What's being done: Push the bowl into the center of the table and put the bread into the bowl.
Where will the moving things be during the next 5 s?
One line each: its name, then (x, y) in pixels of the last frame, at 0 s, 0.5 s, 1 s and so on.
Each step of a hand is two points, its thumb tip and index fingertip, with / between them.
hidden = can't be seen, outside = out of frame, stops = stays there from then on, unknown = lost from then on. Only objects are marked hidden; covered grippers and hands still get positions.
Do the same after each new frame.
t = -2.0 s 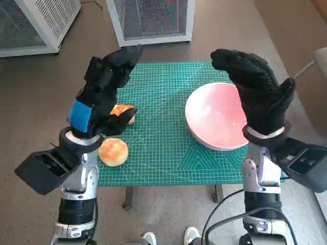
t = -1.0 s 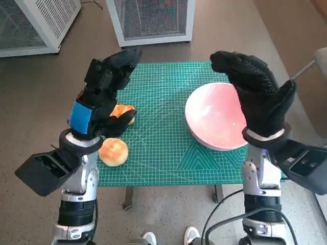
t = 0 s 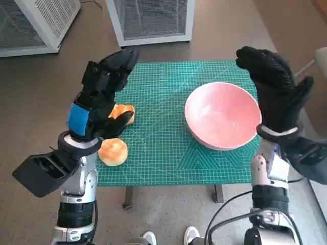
pink bowl: (223, 116) (223, 116) (223, 116) (223, 116) (209, 118) (194, 120) (186, 122) (183, 123) (180, 124) stops
hand on the left: (132, 113)/(137, 52) (130, 113)/(134, 52) (128, 114)/(132, 52) (127, 115)/(131, 53) (126, 117)/(128, 57) (120, 120)/(122, 60) (117, 120)/(118, 61) (116, 119)/(116, 61) (115, 118)/(114, 61) (115, 116)/(113, 59) (115, 113)/(112, 56)
hand on the right: (311, 78)/(239, 52) (326, 77)/(287, 50) (324, 89)/(285, 81) (299, 99)/(275, 92) (279, 100)/(255, 95) (260, 96)/(237, 92) (254, 87)/(230, 84) (256, 78)/(231, 74) (258, 69)/(231, 63) (267, 71)/(227, 59) (280, 80)/(219, 58)

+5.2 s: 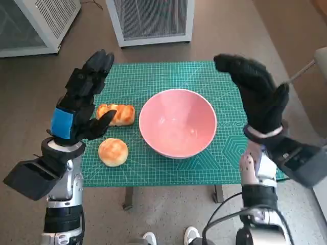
long ridged bread: (116, 115) (116, 115) (116, 115) (116, 115) (116, 115) (116, 115) (116, 115) hidden (114, 112) (112, 96) (131, 78)
hand on the left: (114, 111)/(111, 55) (112, 114)/(111, 59) (109, 117)/(110, 63) (107, 121)/(112, 69) (113, 124)/(121, 79) (115, 127)/(125, 89) (115, 129)/(125, 97) (115, 128)/(125, 99) (114, 124)/(123, 98) (112, 108)/(120, 82) (126, 90)/(140, 62)
hand on the right: (286, 84)/(216, 58) (287, 89)/(215, 62) (288, 94)/(214, 65) (289, 98)/(214, 68) (291, 99)/(217, 69) (293, 101)/(219, 69) (295, 103)/(221, 70) (297, 106)/(223, 72) (298, 107)/(223, 73) (297, 108)/(222, 75) (296, 108)/(221, 75)

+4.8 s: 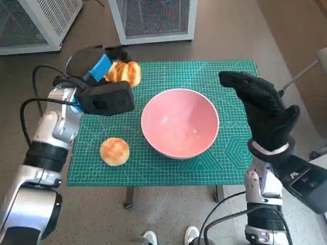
long ridged bread: (120, 73) (149, 84) (167, 104) (175, 127) (173, 133) (180, 121) (177, 135) (176, 138) stops
hand on the left: (117, 86)/(128, 58) (139, 96)/(159, 68) (154, 113)/(179, 89) (162, 131)/(189, 111) (156, 138)/(187, 110) (143, 142)/(175, 96) (119, 145)/(144, 90) (109, 159)/(132, 106) (110, 169)/(131, 120) (111, 170)/(131, 129) (112, 166)/(130, 135)
hand on the right: (296, 107)/(221, 75) (297, 108)/(221, 76) (296, 110)/(220, 78) (295, 111)/(220, 80) (293, 113)/(219, 81) (291, 113)/(218, 82) (289, 112)/(216, 82) (289, 110)/(216, 82) (290, 109)/(215, 81) (292, 110)/(216, 82) (294, 111)/(218, 82)

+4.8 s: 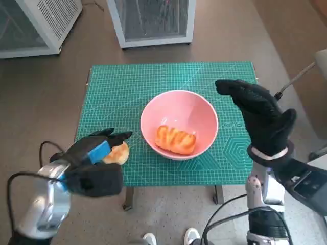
round bread bun: (113, 152) (113, 152) (112, 146) (112, 140) (122, 130) (150, 126) (188, 117) (183, 114) (184, 111) (186, 118) (185, 119)
hand on the left: (111, 168)/(131, 134) (112, 164)/(128, 136) (108, 159)/(126, 133) (107, 153)/(125, 128) (116, 143)/(135, 116) (139, 137)/(165, 111) (176, 125)/(204, 106) (174, 122)/(197, 104) (175, 123)/(200, 95) (177, 125)/(201, 87) (167, 115)/(175, 59)
hand on the right: (293, 111)/(217, 83) (295, 111)/(220, 82) (293, 111)/(218, 82) (291, 111)/(217, 83) (290, 109)/(216, 83) (288, 108)/(216, 84) (292, 109)/(218, 85) (293, 110)/(220, 85) (293, 110)/(220, 84) (293, 109)/(219, 84) (306, 99)/(224, 70)

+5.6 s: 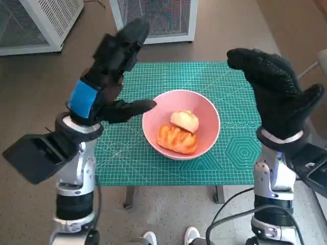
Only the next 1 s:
hand on the left: (155, 104)/(145, 24) (138, 103)/(137, 25) (137, 102)/(138, 27)
hand on the right: (321, 87)/(229, 53) (325, 72)/(227, 39) (317, 67)/(222, 36)

